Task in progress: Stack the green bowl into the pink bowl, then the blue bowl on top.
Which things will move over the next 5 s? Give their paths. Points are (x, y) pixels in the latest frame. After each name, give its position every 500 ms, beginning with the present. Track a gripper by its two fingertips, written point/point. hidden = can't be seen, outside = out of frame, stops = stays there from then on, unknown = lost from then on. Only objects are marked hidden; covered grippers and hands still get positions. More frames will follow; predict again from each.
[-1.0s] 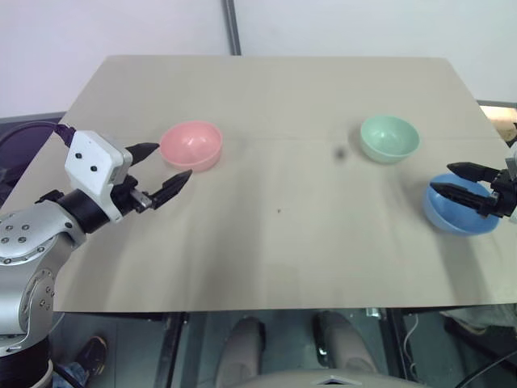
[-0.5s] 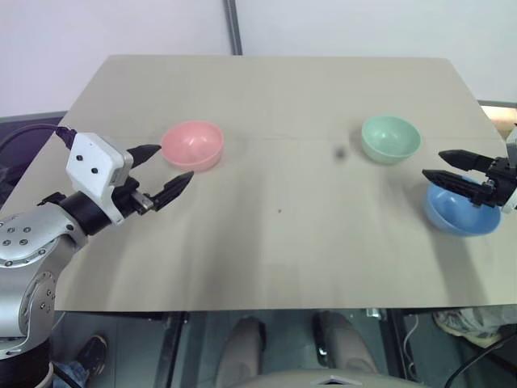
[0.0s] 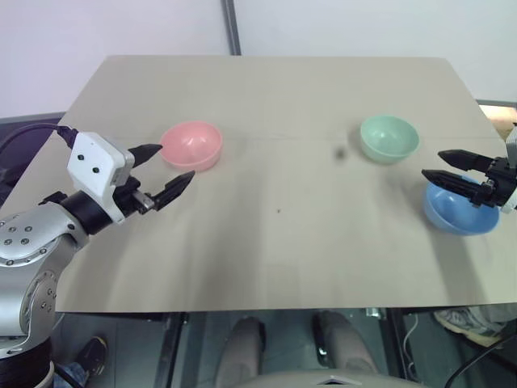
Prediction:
pink bowl: (191, 145) (191, 145) (191, 145) (191, 145) (192, 133) (270, 192) (288, 213) stops
left gripper: (163, 145)/(195, 171) (167, 140)/(196, 162) (192, 148)/(217, 171) (195, 158)/(208, 167) (207, 152)/(217, 159) (266, 218)/(267, 226) (282, 229)/(271, 250) (273, 185)/(264, 224) (230, 94)/(250, 122) (233, 111)/(252, 141) (236, 114)/(254, 145)
right gripper: (437, 153)/(421, 171) (402, 151)/(389, 172) (383, 150)/(374, 174) (386, 150)/(376, 172) (389, 147)/(379, 170) (391, 145)/(379, 168) (392, 145)/(380, 167) (393, 143)/(380, 164) (393, 137)/(376, 155) (367, 137)/(355, 158) (373, 150)/(362, 164)

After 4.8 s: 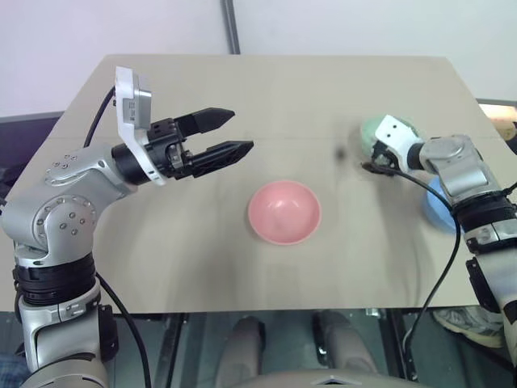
green bowl: (390, 139) (385, 141) (307, 124) (299, 163) (290, 202) (288, 209) stops
blue bowl: (461, 205) (461, 205) (461, 205) (461, 205) (461, 205) (461, 205) (461, 205) (453, 197) (409, 189) (320, 186) (292, 202)
left gripper: (236, 113)/(254, 143) (235, 116)/(254, 147) (238, 124)/(256, 156) (241, 126)/(258, 159) (243, 128)/(260, 163) (263, 151)/(269, 191) (284, 171)/(279, 215) (284, 173)/(279, 216) (279, 174)/(276, 217) (264, 172)/(263, 214) (253, 172)/(254, 213)
right gripper: (374, 146)/(361, 165) (371, 155)/(363, 162) (312, 141)/(291, 156) (309, 165)/(299, 194) (306, 188)/(307, 232) (382, 192)/(370, 226) (451, 200)/(425, 224) (440, 205)/(422, 219) (400, 207)/(388, 216) (322, 210)/(315, 223) (299, 205)/(309, 251)

